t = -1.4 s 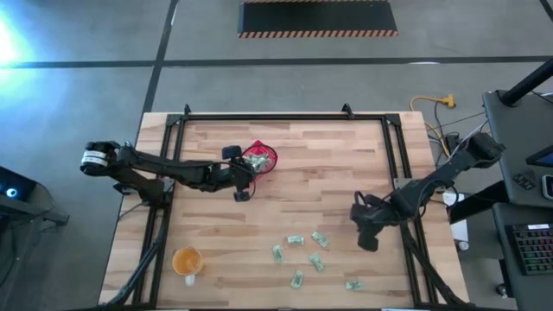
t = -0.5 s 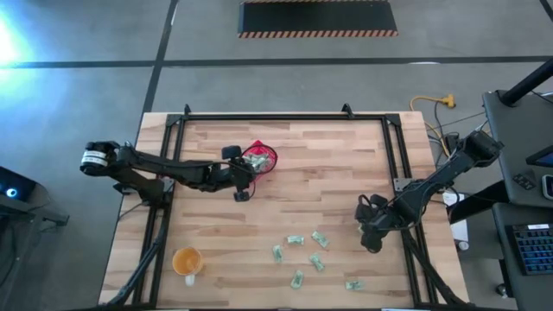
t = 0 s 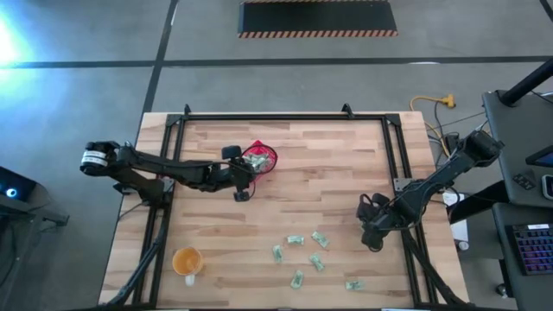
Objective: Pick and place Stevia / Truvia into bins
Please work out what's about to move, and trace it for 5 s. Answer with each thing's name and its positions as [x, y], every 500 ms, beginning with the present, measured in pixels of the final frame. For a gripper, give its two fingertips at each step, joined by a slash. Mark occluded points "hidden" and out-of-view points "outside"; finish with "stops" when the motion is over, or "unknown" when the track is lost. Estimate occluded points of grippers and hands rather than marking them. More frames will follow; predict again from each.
green sweetener packet: hidden hidden hidden [306, 175] [281, 164] [261, 155] stops
robot's left gripper: [251, 165]/[253, 173] [251, 165]/[253, 173] [246, 165]/[247, 173] [236, 160]/[239, 168] [236, 166]/[239, 174] [238, 169]/[240, 177] [238, 170]/[241, 177] [250, 180]/[252, 188] [271, 216]/[269, 224] [278, 241]/[274, 248] [280, 249]/[276, 257]
robot's right gripper: [363, 225]/[364, 223] [358, 222]/[358, 222] [328, 205]/[328, 205] [304, 179]/[304, 179] [275, 159]/[275, 159] [262, 154]/[262, 154] [261, 156]/[261, 152] [284, 179]/[281, 172] [314, 188]/[311, 184] [337, 192]/[335, 189] [341, 191]/[339, 188]

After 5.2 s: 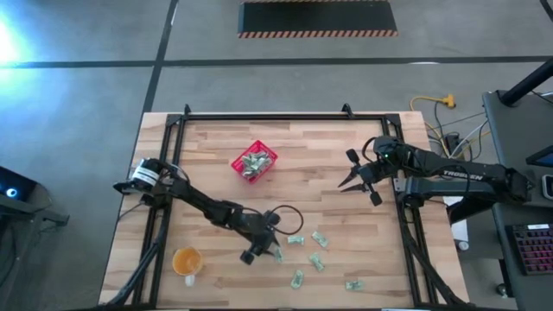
green sweetener packet: [277, 253] [277, 253] [277, 253] [277, 253] [277, 251] [277, 219] [263, 166] [261, 155] [259, 153] [257, 150] [256, 148]
robot's left gripper: [279, 247]/[275, 254] [279, 245]/[275, 252] [279, 247]/[275, 254] [282, 246]/[278, 254] [280, 249]/[279, 250] [281, 220]/[281, 220] [258, 164]/[258, 164] [253, 152]/[254, 154] [257, 153]/[259, 160] [257, 161]/[259, 170] [248, 161]/[249, 169]
robot's right gripper: [340, 191]/[338, 188] [340, 191]/[339, 188] [340, 191]/[338, 188] [340, 191]/[338, 188] [340, 191]/[338, 188] [340, 191]/[338, 188] [340, 191]/[338, 188] [339, 190]/[338, 188] [335, 193]/[334, 191] [323, 216]/[322, 213] [300, 234]/[299, 232]

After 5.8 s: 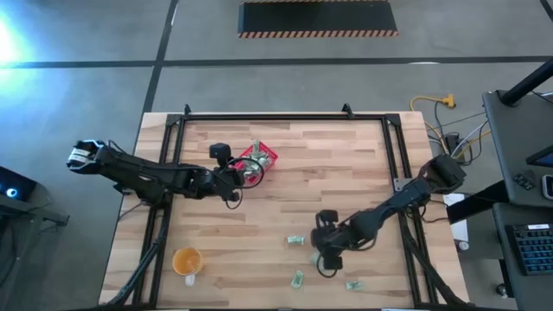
green sweetener packet: hidden hidden hidden hidden hidden [283, 194] [275, 178] [266, 158] [261, 151] [259, 152] [257, 154]
robot's left gripper: [243, 158]/[245, 167] [243, 158]/[245, 167] [243, 158]/[245, 167] [242, 159]/[244, 168] [242, 159]/[244, 168] [242, 159]/[244, 168] [226, 160]/[229, 169] [226, 165]/[230, 173] [230, 167]/[234, 175] stops
robot's right gripper: [318, 244]/[318, 241] [319, 242]/[319, 237] [319, 244]/[320, 235] [322, 241]/[322, 236] [317, 234]/[317, 234] [291, 197]/[291, 197] [269, 164]/[269, 164] [266, 153]/[266, 153] [260, 146]/[260, 146] [255, 149]/[255, 149] [259, 154]/[259, 148]

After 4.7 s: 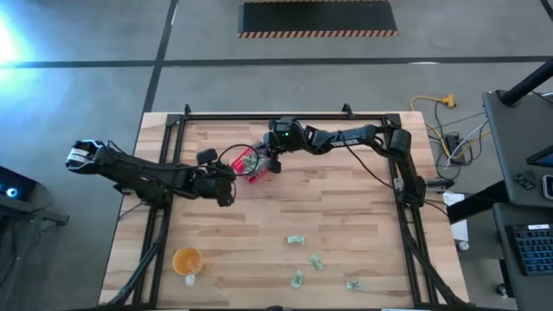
green sweetener packet: [296, 239] [296, 239] [296, 239] [296, 239] [296, 239] [296, 239] [296, 239] [296, 239] [296, 234] [281, 199] [269, 174]
robot's left gripper: [230, 167]/[233, 175] [239, 178]/[241, 186] [272, 198]/[271, 208] [289, 228]/[286, 236] [297, 237]/[293, 246] [295, 241]/[291, 249] [297, 236]/[294, 245] [295, 235]/[293, 240] [294, 233]/[294, 233] [287, 205]/[287, 205] [255, 172]/[255, 172]
robot's right gripper: [255, 151]/[255, 149] [267, 161]/[266, 154] [294, 178]/[292, 172] [322, 179]/[321, 174] [338, 176]/[338, 173] stops

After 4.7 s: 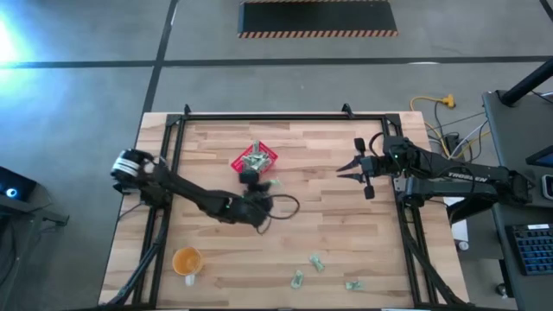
green sweetener packet: [273, 182] [266, 169] [260, 158] stops
robot's left gripper: [271, 184]/[272, 184] [248, 167]/[249, 167] [245, 155]/[245, 156] [244, 154]/[246, 157] [249, 168]/[251, 174] [247, 178]/[248, 184] [245, 182]/[246, 189] [245, 183]/[246, 189] [246, 190]/[246, 196] stops
robot's right gripper: [337, 176]/[336, 173] [334, 175]/[333, 172] [333, 175]/[332, 172] [333, 175]/[332, 172] [334, 202]/[332, 198] [336, 235]/[335, 232] [337, 262]/[336, 259] [337, 283]/[337, 279] [352, 293]/[353, 289] [351, 289]/[353, 283] [350, 292]/[354, 282]

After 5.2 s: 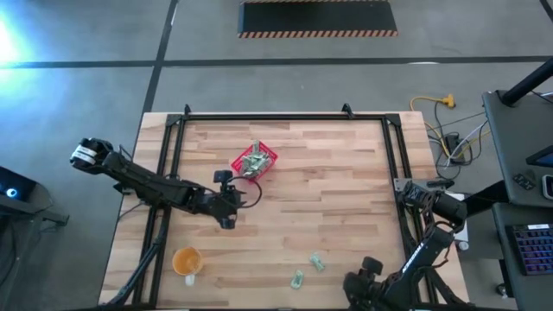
green sweetener packet: hidden hidden hidden hidden [314, 238] hidden hidden [269, 145] [262, 154] stops
robot's right gripper: [351, 291]/[354, 281] [354, 288]/[357, 279] [349, 279]/[350, 276] [331, 264]/[331, 261] [310, 228]/[311, 226] [304, 175]/[305, 173] [304, 142]/[305, 141] [271, 139]/[272, 137] [263, 154]/[263, 152] [260, 152]/[260, 148] [273, 166]/[273, 159]

